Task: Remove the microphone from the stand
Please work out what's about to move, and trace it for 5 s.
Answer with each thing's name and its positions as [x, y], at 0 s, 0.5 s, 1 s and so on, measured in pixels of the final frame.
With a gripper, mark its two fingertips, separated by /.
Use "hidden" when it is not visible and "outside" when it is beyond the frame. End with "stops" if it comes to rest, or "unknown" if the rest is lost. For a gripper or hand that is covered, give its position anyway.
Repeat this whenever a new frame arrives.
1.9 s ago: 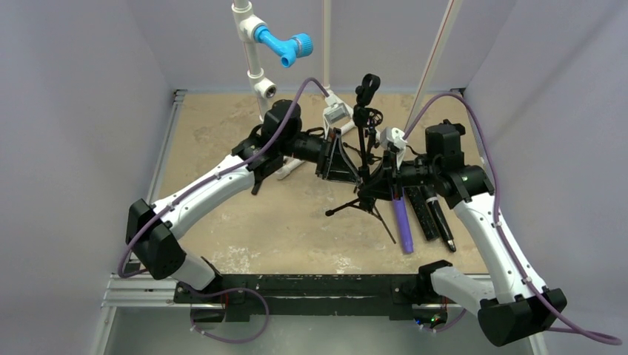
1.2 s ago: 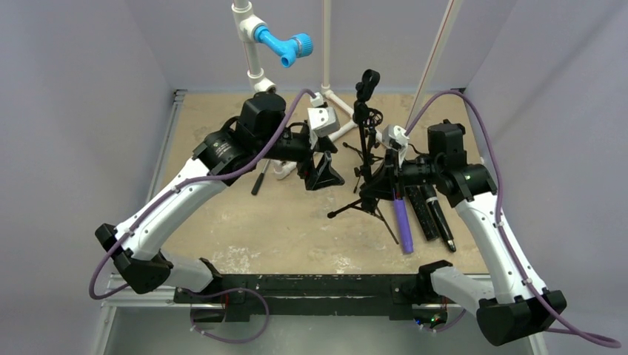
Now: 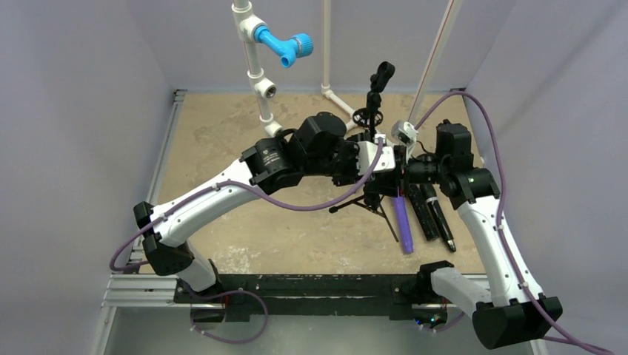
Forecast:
black tripod microphone stand with clip: [372, 157] [372, 157] [373, 158] [373, 158] [373, 160] [374, 161] [374, 161] [375, 162] [375, 162] [376, 162] [376, 170]
robot's left gripper: [364, 156]/[366, 173] [366, 167]/[366, 174] [367, 169]/[368, 189] [361, 159]/[366, 188] [363, 158]/[365, 179] [368, 170]/[369, 178] [368, 175]/[369, 185] [355, 165]/[359, 185] [363, 154]/[366, 184] [369, 164]/[370, 177] [369, 170]/[370, 177]

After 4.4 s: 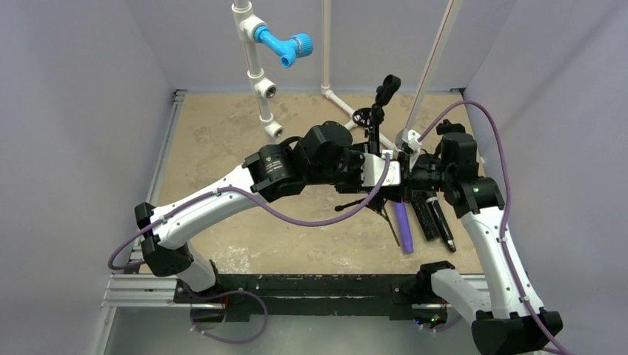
black tripod microphone stand with clip: [376, 162] [376, 168] [376, 181] [376, 186] [376, 186] [376, 184] [375, 183] [368, 186] [346, 180] [316, 191] [276, 201]
robot's left gripper: [369, 161]/[370, 180] [369, 169]/[370, 176] [364, 162]/[365, 177] [356, 144]/[362, 167] [374, 159]/[381, 182] [380, 160]/[388, 175] [388, 171]/[390, 174] [381, 176]/[383, 181] [358, 169]/[360, 174] [326, 181]/[327, 187] [286, 195]/[288, 201]
robot's right gripper: [369, 190]/[370, 186] [370, 192]/[371, 188] [370, 190]/[371, 187] [370, 191]/[371, 187] [371, 189]/[371, 185] [371, 190]/[372, 186] [371, 189]/[372, 185] [371, 192]/[378, 176] [372, 193]/[383, 170] stops

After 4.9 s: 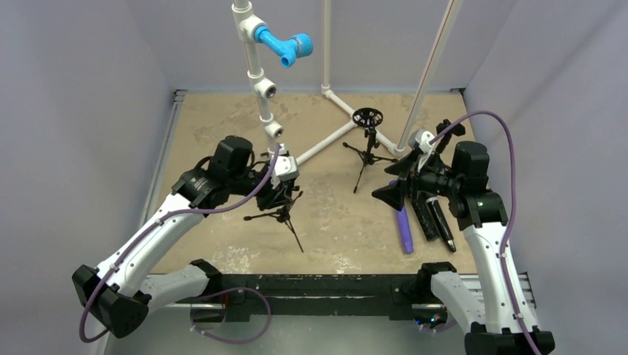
black tripod microphone stand with clip: [281, 202] [241, 194] [213, 162] [221, 145] [225, 147] [223, 149] [221, 148] [216, 162] [242, 187] [278, 214] [310, 190]
robot's left gripper: [292, 194]/[293, 200] [246, 182]/[250, 186] [210, 148]/[216, 149] [213, 130]/[218, 130] [216, 135]/[222, 135] [216, 136]/[221, 136] [214, 136]/[219, 136] [209, 144]/[215, 145] [252, 193]/[255, 198] [290, 207]/[291, 213] [324, 180]/[325, 185]

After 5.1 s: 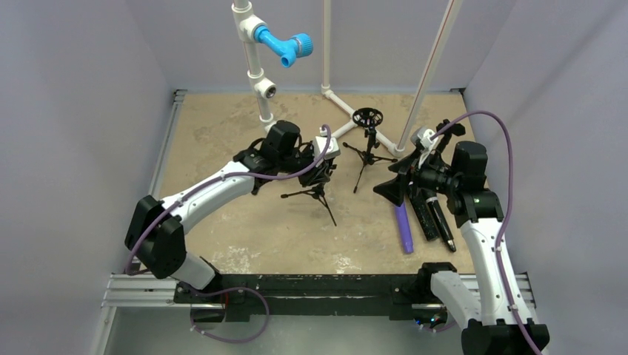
black tripod microphone stand with clip: [317, 182] [325, 167] [325, 161] stops
robot's left gripper: [328, 173]/[329, 179] [333, 156]/[335, 161] [331, 148]/[334, 152] [327, 142]/[335, 154] [310, 137]/[328, 160] [292, 162]/[304, 192] [273, 179]/[285, 210] [220, 169]/[250, 189] [198, 164]/[233, 173] [186, 167]/[223, 174] [180, 163]/[219, 171]
robot's right gripper: [374, 187]/[389, 167] [375, 187]/[389, 167] [375, 187]/[389, 167] [375, 188]/[390, 167] [375, 186]/[392, 164] [389, 170]/[415, 155] [397, 164]/[426, 153] [418, 149]/[454, 142] [430, 157]/[469, 151] [434, 168]/[475, 161] [432, 171]/[472, 165]

